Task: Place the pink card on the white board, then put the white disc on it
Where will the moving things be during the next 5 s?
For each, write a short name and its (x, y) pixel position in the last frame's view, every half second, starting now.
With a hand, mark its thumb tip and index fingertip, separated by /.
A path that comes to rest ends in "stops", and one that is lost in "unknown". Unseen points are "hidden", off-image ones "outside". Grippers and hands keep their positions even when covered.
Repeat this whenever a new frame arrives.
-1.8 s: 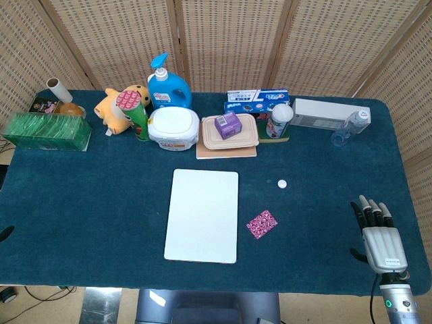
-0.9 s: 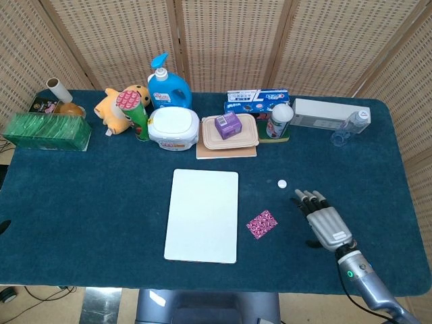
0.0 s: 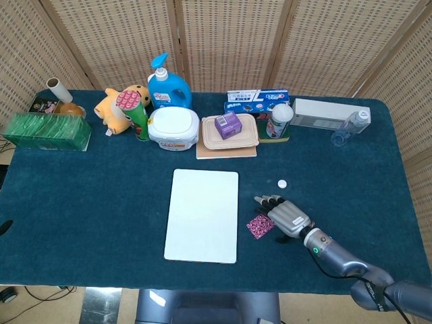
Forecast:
pink patterned card: (262, 224) (262, 224) (262, 224) (262, 224) (262, 224) (263, 226) (251, 220) (219, 218) (207, 209) (196, 201) (196, 201)
right robot hand: (277, 240)/(255, 210) (271, 238)/(252, 209) (271, 237)/(253, 209) (269, 236)/(253, 212) (267, 234)/(254, 213) (267, 235)/(255, 215) (255, 230)/(242, 209) (224, 227)/(211, 209) (220, 223)/(203, 194) (227, 215)/(209, 179) (269, 196)/(262, 170)

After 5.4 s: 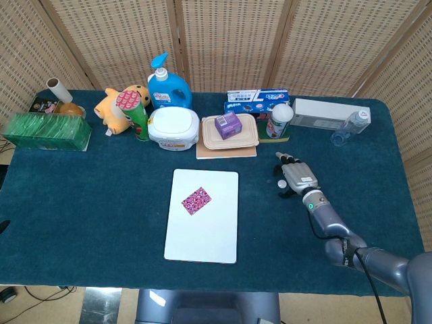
small white disc: (282, 184) (282, 184) (282, 184) (282, 184) (279, 185) (259, 188) (226, 196) (206, 202) (195, 203) (190, 201) (188, 199)
right robot hand: (279, 194)/(275, 173) (281, 192)/(278, 175) (282, 192)/(279, 176) (281, 190)/(280, 178) (278, 191)/(277, 179) (258, 194)/(257, 182) (226, 202)/(224, 190) (205, 208)/(204, 196) (195, 209)/(194, 197) (189, 207)/(188, 195) (187, 206)/(187, 192)

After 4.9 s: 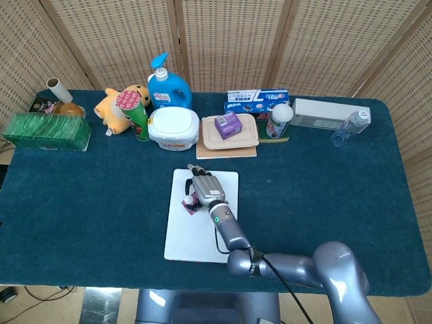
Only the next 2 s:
left robot hand: (1, 223)/(0, 185) (1, 223)/(0, 185) (2, 223)/(0, 185) (7, 224)/(0, 186) (11, 224)/(0, 186)
right robot hand: (187, 206)/(187, 193) (189, 204)/(187, 186) (209, 199)/(203, 168) (259, 196)/(255, 151) (317, 196)/(318, 149)

